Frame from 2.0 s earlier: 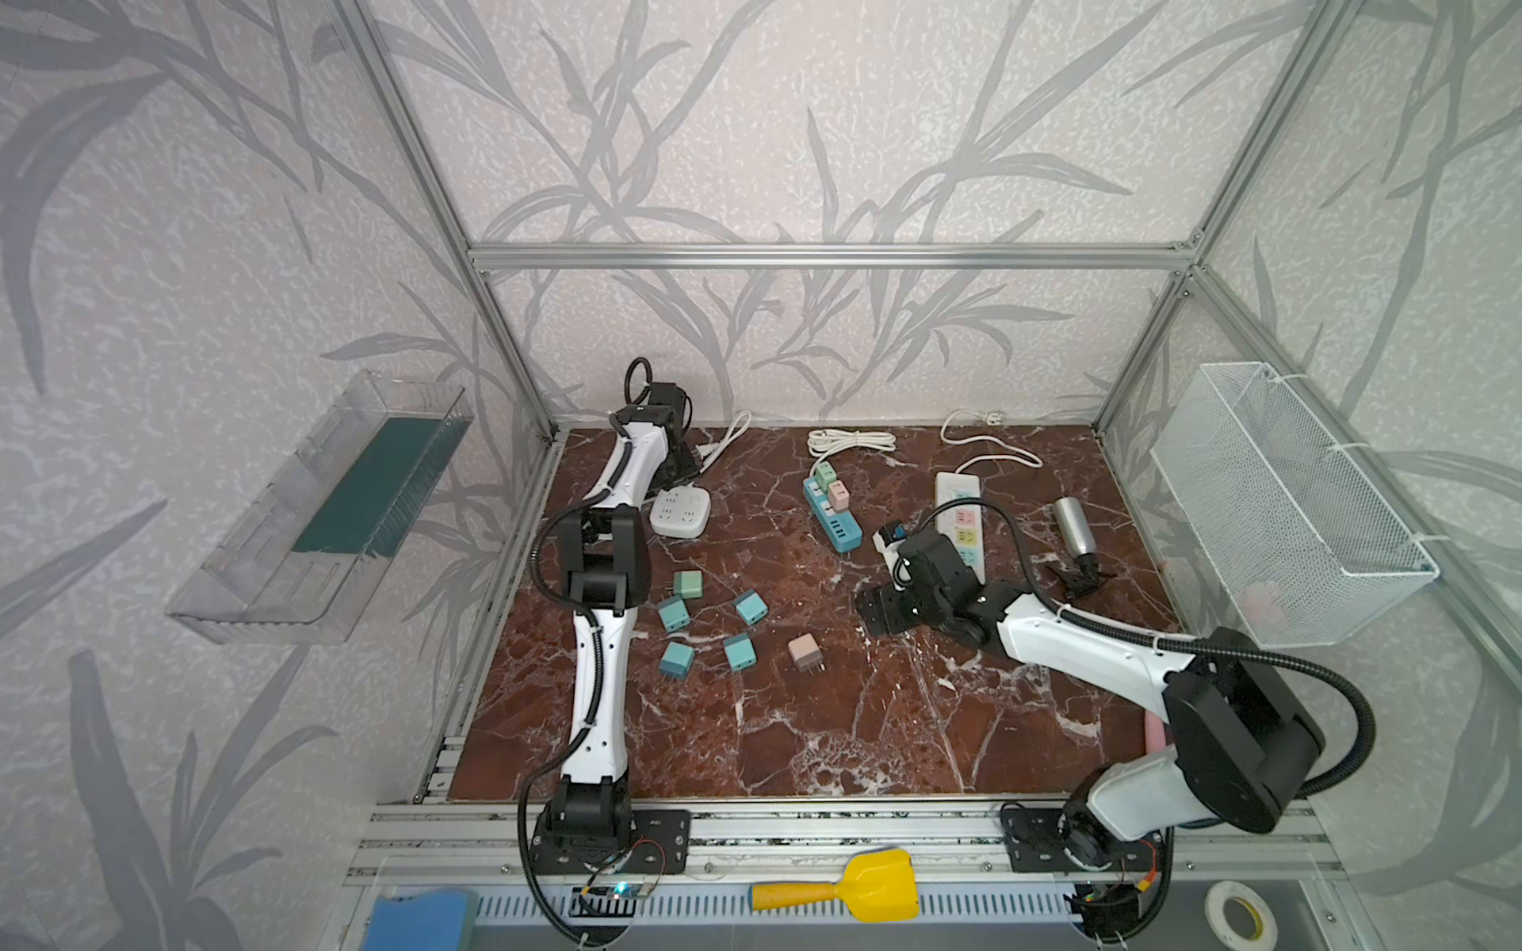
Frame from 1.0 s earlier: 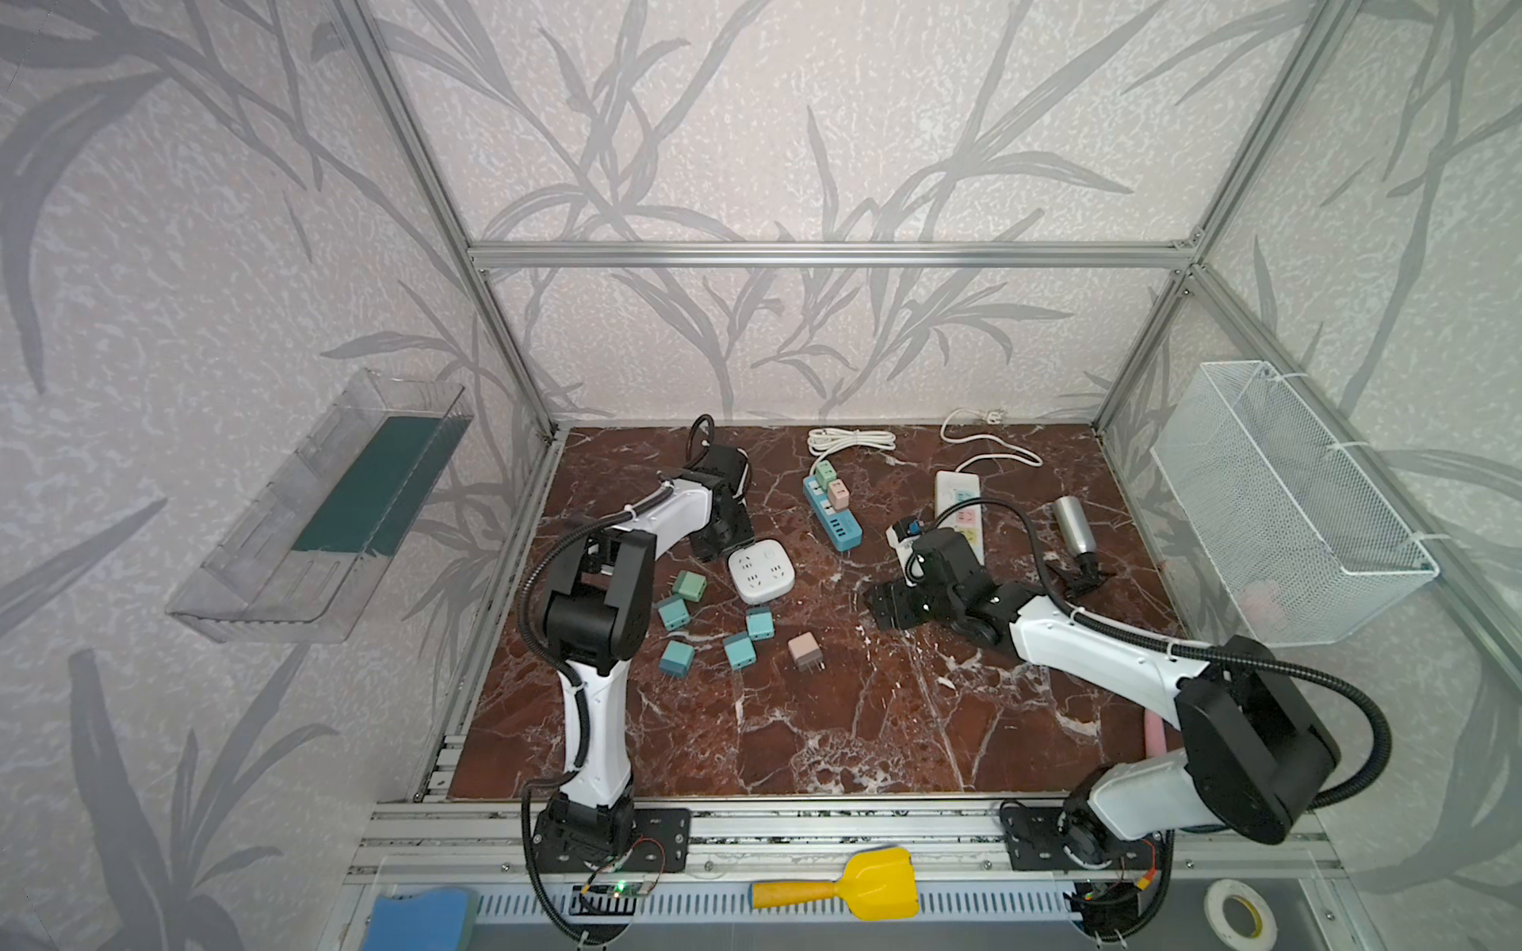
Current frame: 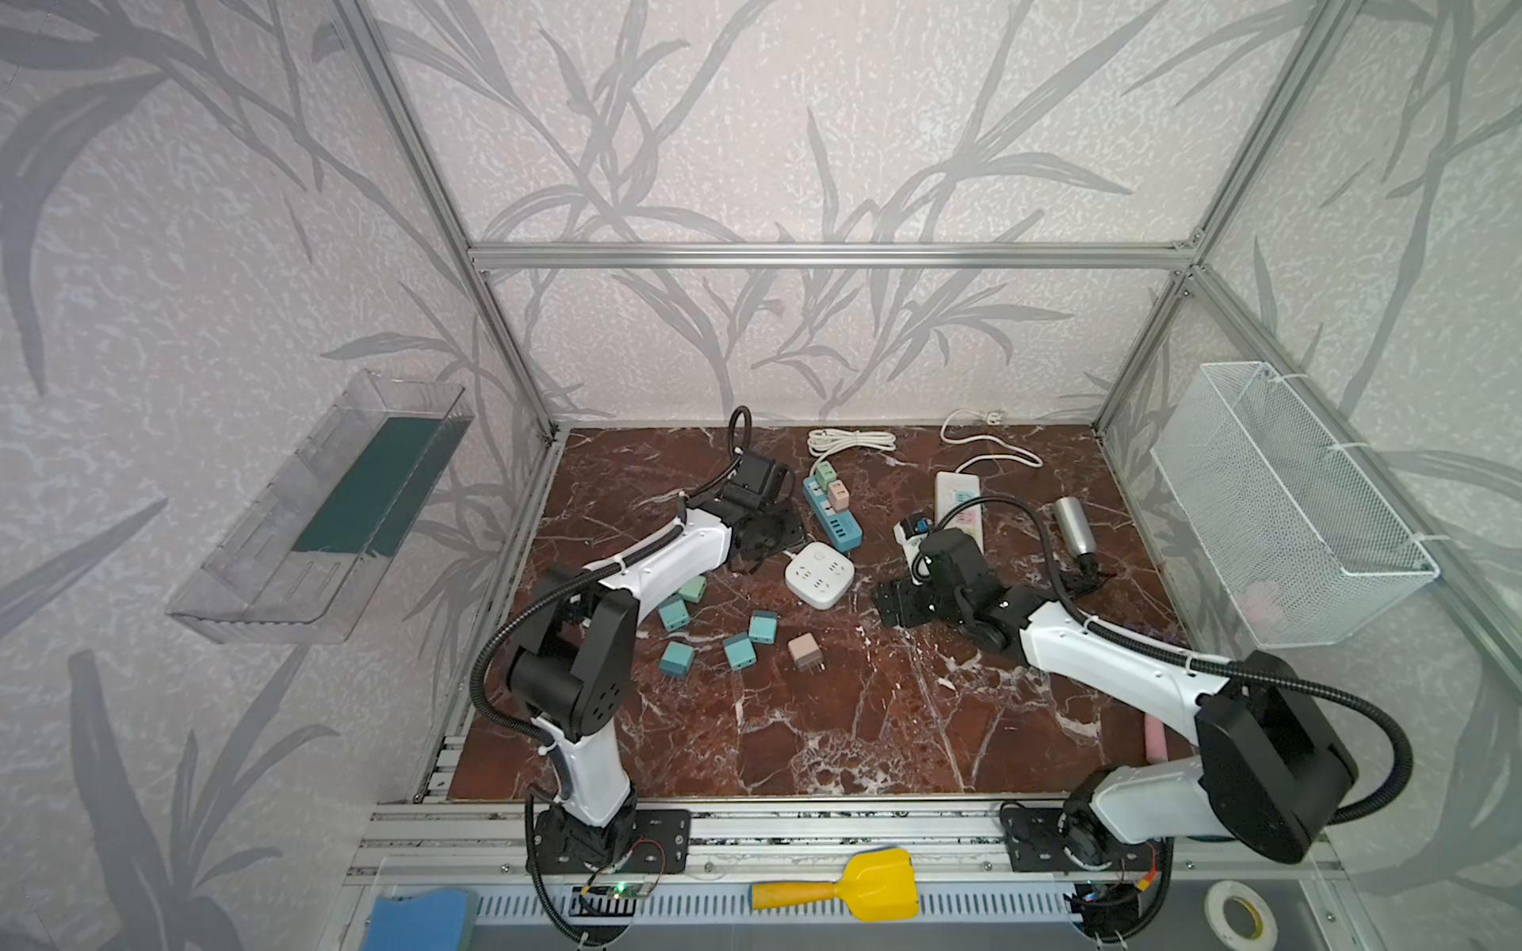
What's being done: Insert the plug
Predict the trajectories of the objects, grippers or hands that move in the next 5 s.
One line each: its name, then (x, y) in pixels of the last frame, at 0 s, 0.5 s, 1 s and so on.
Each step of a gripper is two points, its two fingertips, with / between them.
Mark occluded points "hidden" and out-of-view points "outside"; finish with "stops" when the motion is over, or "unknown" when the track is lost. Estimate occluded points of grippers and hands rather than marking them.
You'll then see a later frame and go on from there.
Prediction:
robot's left gripper: (777, 538)/(803, 528) (768, 489)/(789, 483) (747, 517)/(764, 510) (722, 546)/(745, 535) (753, 567)/(791, 562) (788, 637)/(836, 627) (801, 644)/(838, 635) (793, 650)/(833, 641) (788, 658)/(827, 647) (791, 658)/(815, 652) (812, 571)/(837, 576)
robot's right gripper: (871, 592)/(917, 579) (872, 591)/(919, 579) (872, 593)/(918, 580) (871, 594)/(916, 581) (871, 594)/(916, 581) (888, 585)/(942, 573) (890, 586)/(941, 575) (889, 586)/(939, 576) (891, 583)/(942, 574) stops

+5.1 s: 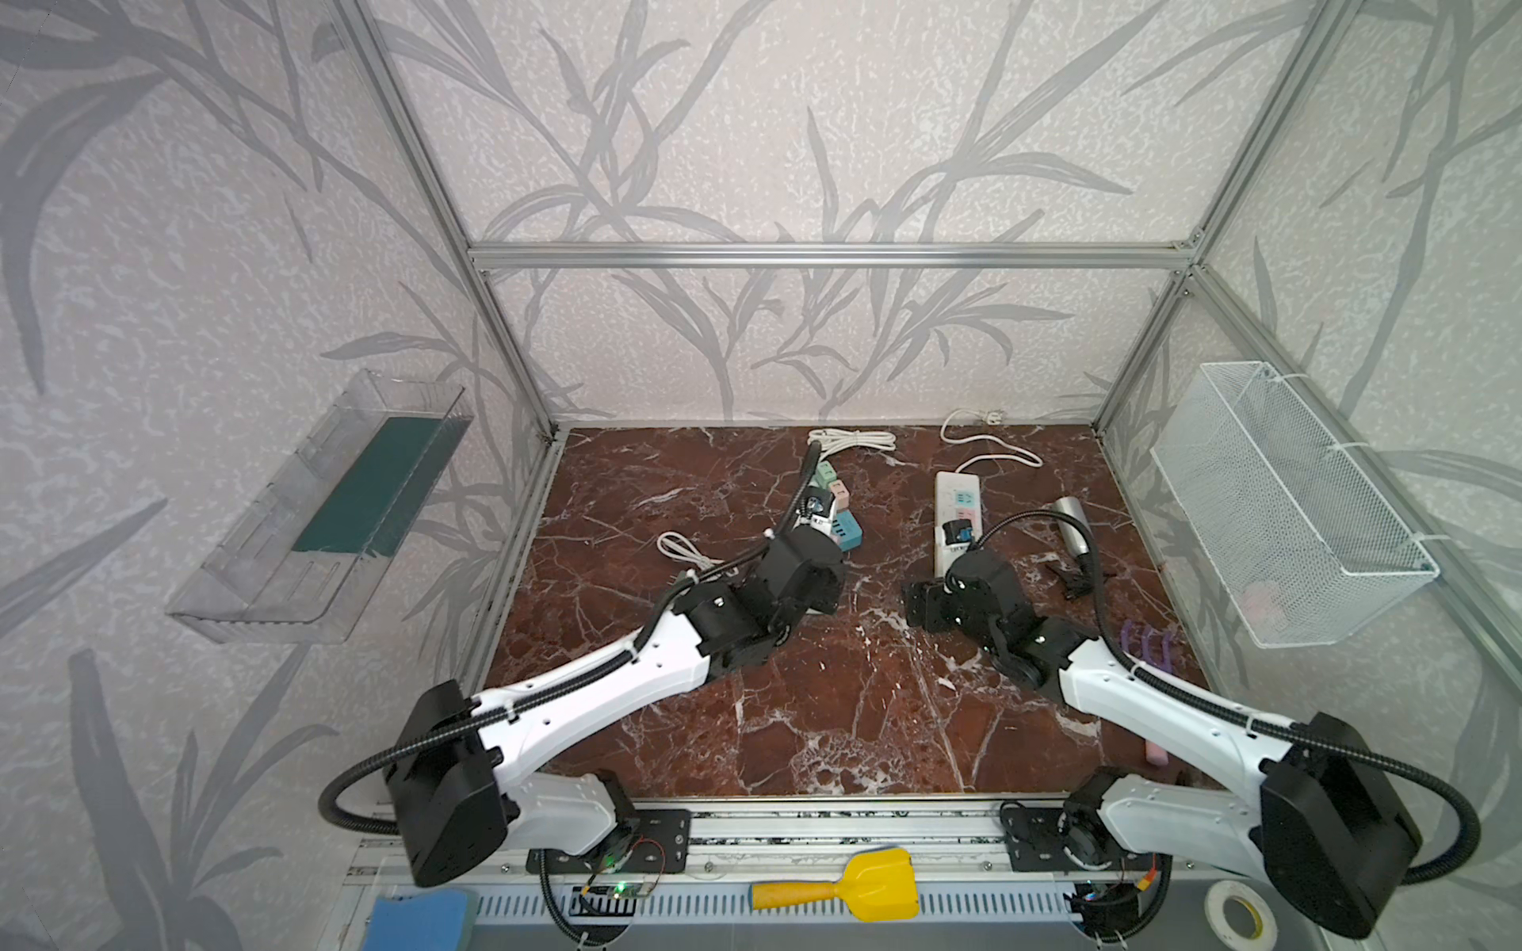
robot's left gripper: (813, 546)/(838, 554) (836, 552)/(852, 574) (849, 560)/(863, 584) (834, 544)/(863, 582) (655, 441)/(688, 423) (645, 496)/(668, 472) stops
robot's right gripper: (901, 583)/(948, 578) (873, 551)/(910, 539) (849, 577)/(872, 563) (853, 570)/(863, 564) (852, 532)/(867, 530) (827, 549)/(842, 549) (819, 559)/(833, 560) (813, 556)/(827, 556) stops

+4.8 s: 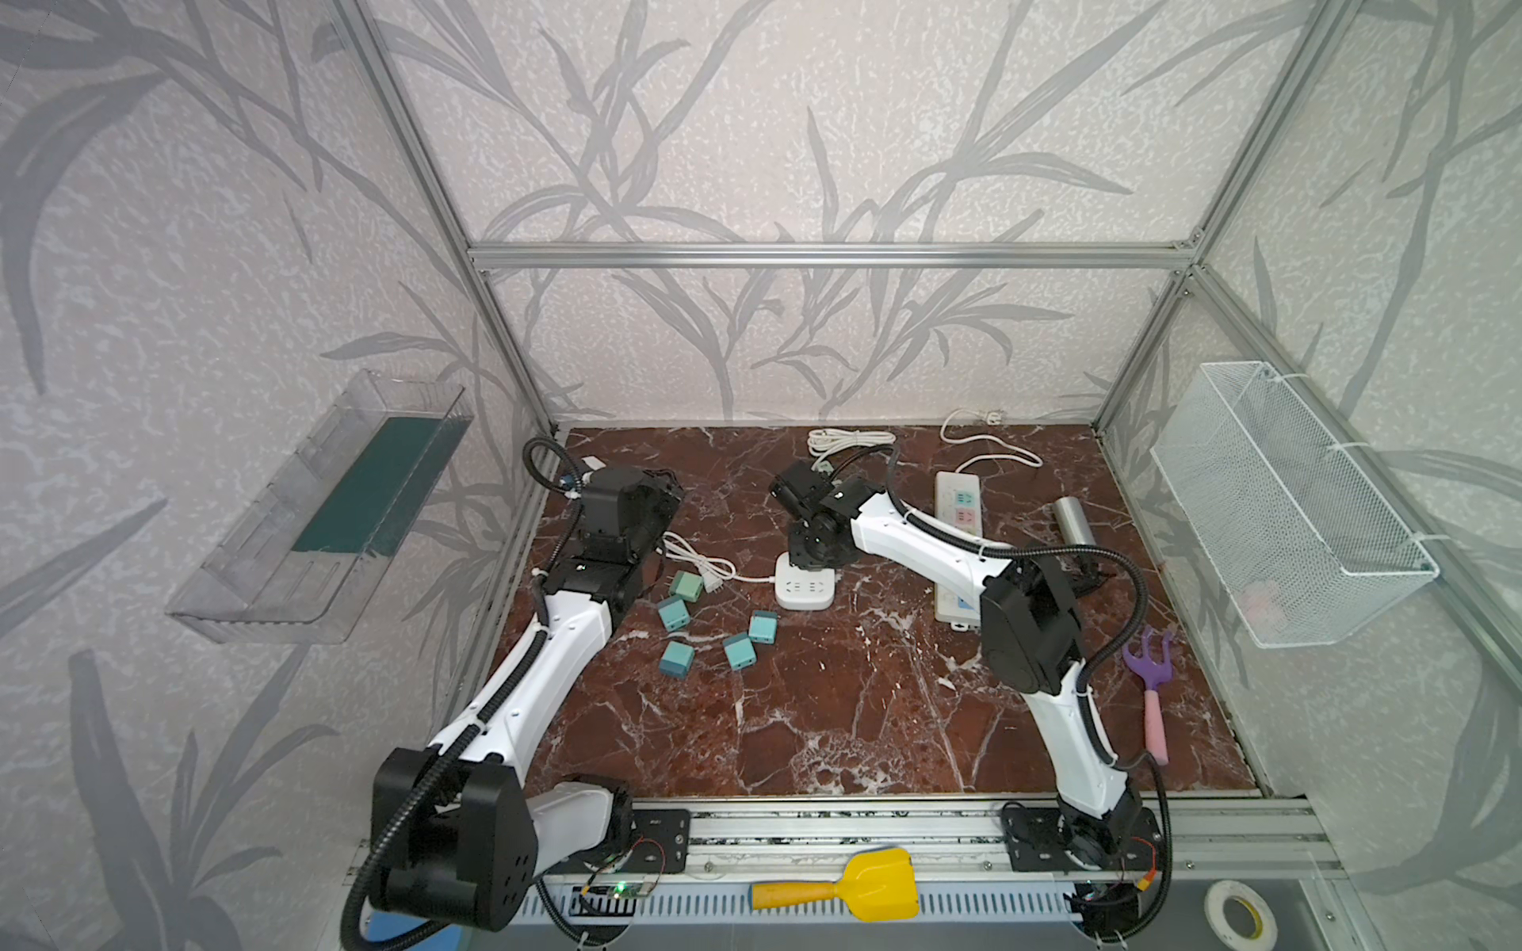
robot's left gripper: (657, 494)/(669, 472) (657, 495)/(669, 474) (658, 493)/(668, 473) (661, 490)/(671, 470) (660, 488)/(670, 468) (661, 488)/(672, 468) (661, 490)/(671, 471) (662, 494)/(673, 475) (663, 496)/(675, 477) (657, 496)/(674, 475) (669, 571)/(702, 556)
robot's right gripper: (807, 557)/(822, 557) (802, 554)/(817, 553) (798, 551)/(812, 550) (796, 551)/(812, 549) (792, 553)/(826, 545) (805, 522)/(837, 514) (816, 551)/(845, 542) (802, 519)/(833, 509) (804, 534)/(834, 525) (796, 523)/(828, 512) (849, 598)/(884, 581)

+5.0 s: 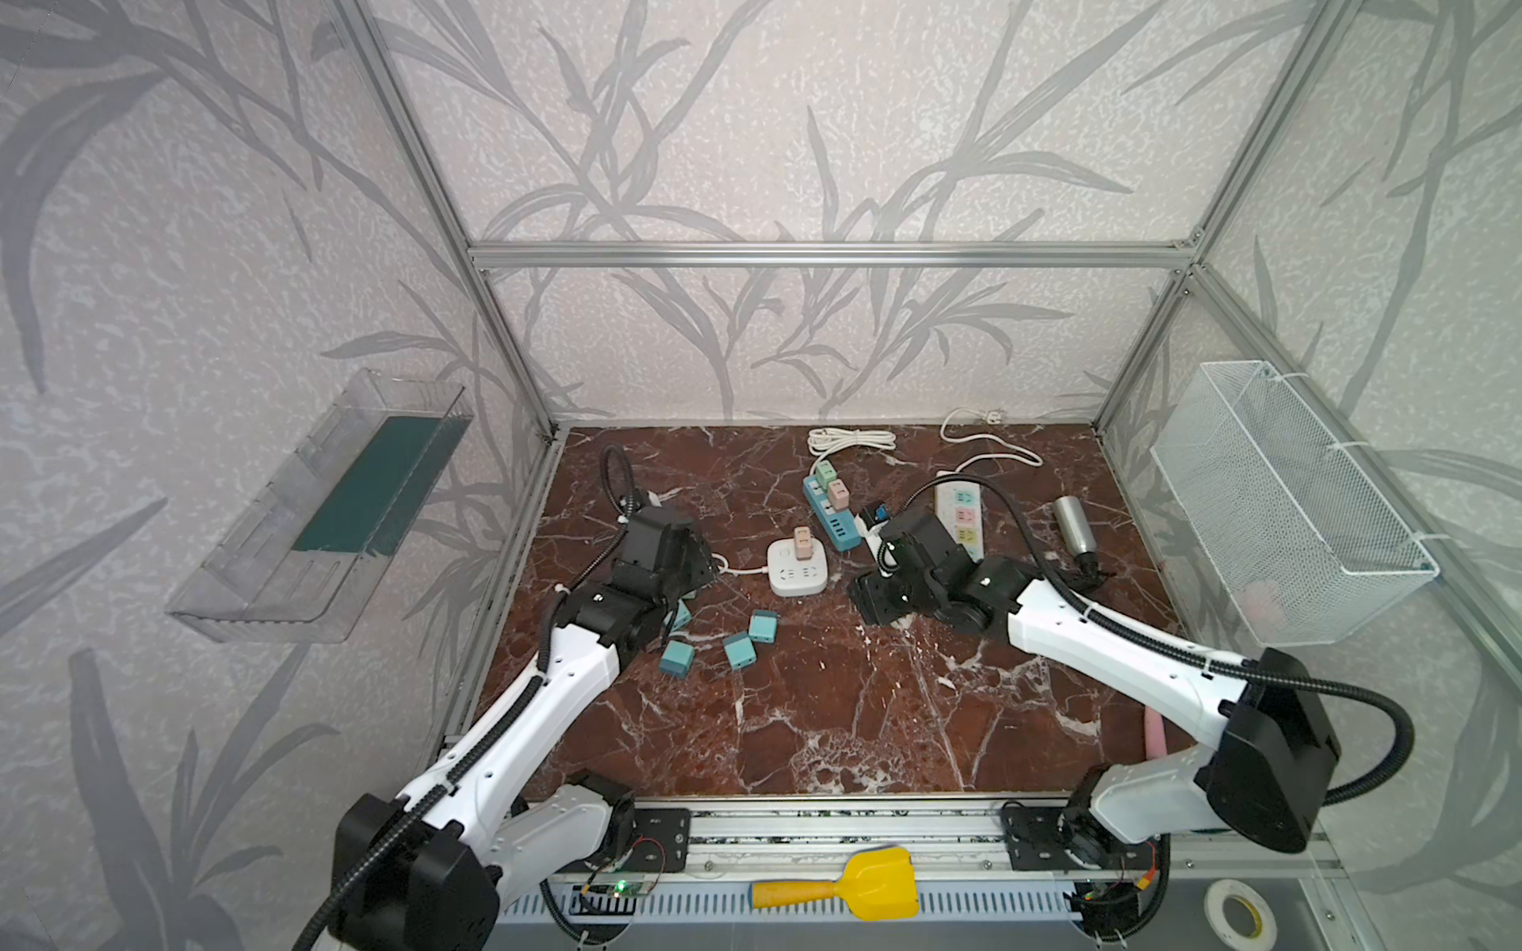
teal plug: (678, 659) hidden hidden hidden hidden hidden hidden (787, 518) (814, 532) (833, 548) (842, 550)
robot's left gripper: (673, 561)/(705, 545) (647, 649)/(689, 633) (657, 671)/(702, 657) (684, 669)/(729, 658) (682, 658)/(725, 650) (683, 660)/(709, 656) (699, 598)/(724, 596) (778, 498)/(801, 513) (822, 540)/(837, 565) (829, 550)/(841, 576) (830, 552)/(843, 578)
robot's right gripper: (847, 593)/(883, 577) (852, 624)/(893, 605) (865, 612)/(909, 598) (866, 611)/(910, 597) (866, 611)/(910, 597) (867, 611)/(911, 597) (873, 605)/(916, 593) (906, 566)/(944, 554) (871, 557)/(905, 538) (822, 559)/(851, 544) (826, 557)/(835, 553)

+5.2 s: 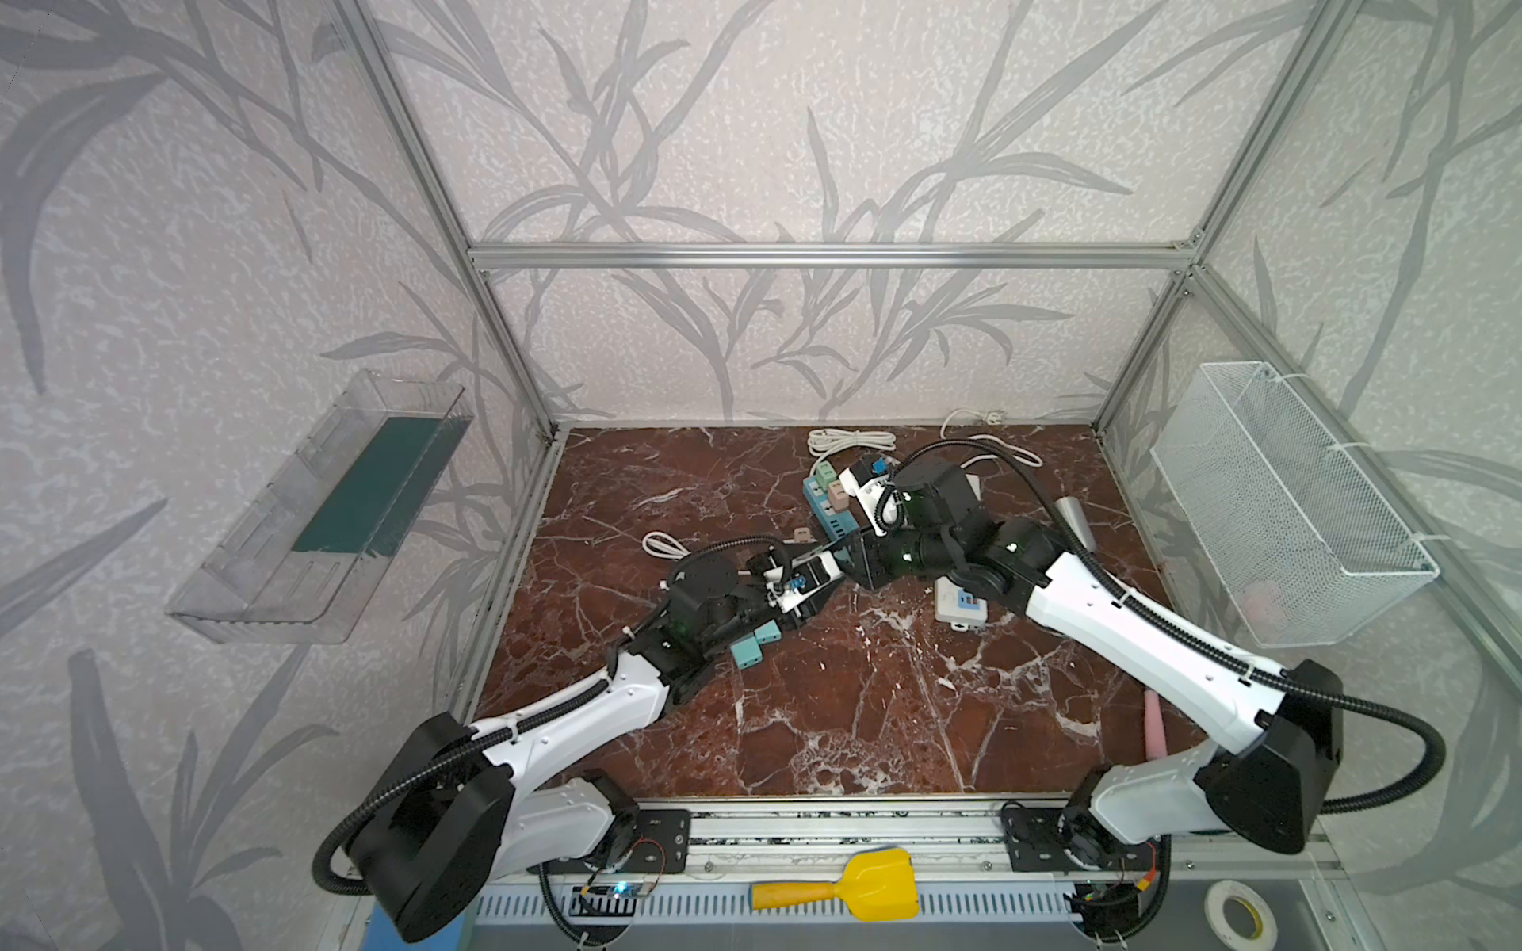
teal plug: (844, 549) hidden hidden hidden hidden hidden hidden (794, 568) stops
robot's left gripper: (828, 545)/(844, 578) (749, 479)/(812, 510) (602, 516)/(645, 473) stops
robot's right gripper: (825, 556)/(836, 551) (848, 519)/(863, 514) (846, 534)/(861, 530) (805, 530)/(820, 525) (789, 548)/(803, 543) (783, 558)/(797, 553) (783, 558)/(797, 554) (788, 555)/(802, 553) (789, 558)/(804, 556) (788, 560)/(802, 558) (776, 555)/(808, 549)

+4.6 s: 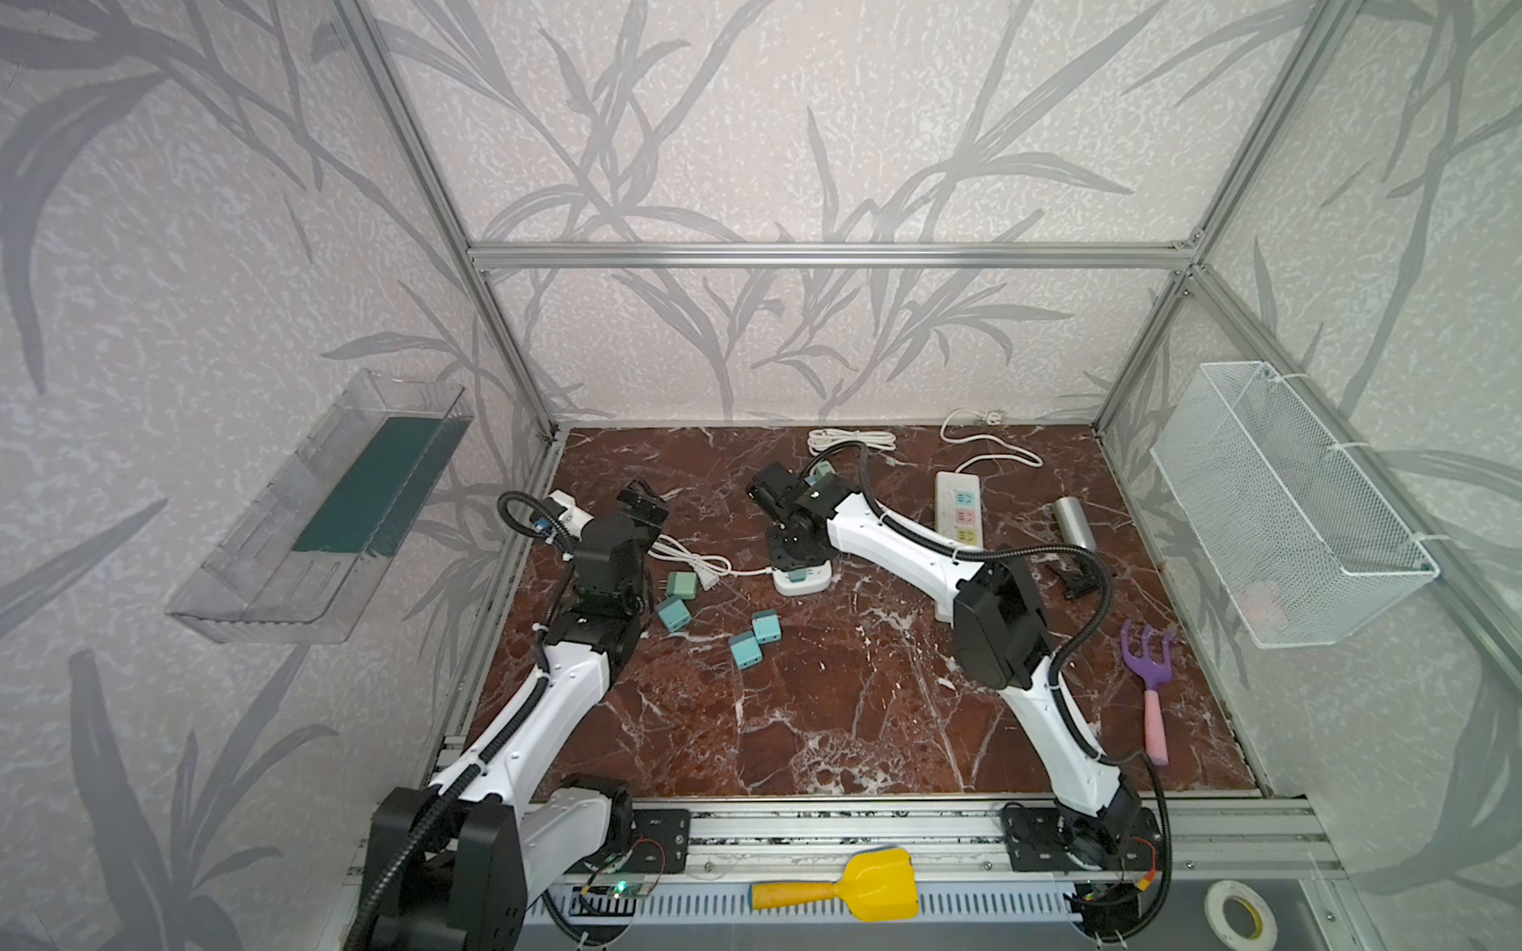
white square power socket: (801, 566) (801, 566) (801, 565) (801, 563) (795, 560) (773, 548) (744, 533) stops
teal plug: (794, 568) (794, 568) (795, 567) (797, 566) (789, 562) (765, 550) (735, 533) (735, 533) hidden hidden hidden
long white power strip: (958, 549) (958, 549) (958, 549) (958, 549) (958, 549) (958, 549) (958, 549) (958, 549) (958, 549) (946, 559) (930, 572)
robot's left gripper: (610, 523)/(638, 480) (608, 523)/(636, 479) (609, 521)/(637, 478) (609, 520)/(637, 477) (610, 520)/(637, 477) (607, 520)/(634, 476) (605, 517)/(632, 474) (629, 493)/(662, 454) (724, 501)/(762, 475) stops
robot's right gripper: (788, 560)/(802, 557) (775, 550)/(808, 543) (791, 546)/(823, 536) (801, 557)/(831, 549) (786, 554)/(816, 550) (759, 534)/(787, 533) (726, 522)/(769, 520) (802, 495)/(860, 481) (936, 558)/(993, 561) (930, 564)/(985, 566) (917, 576)/(962, 574)

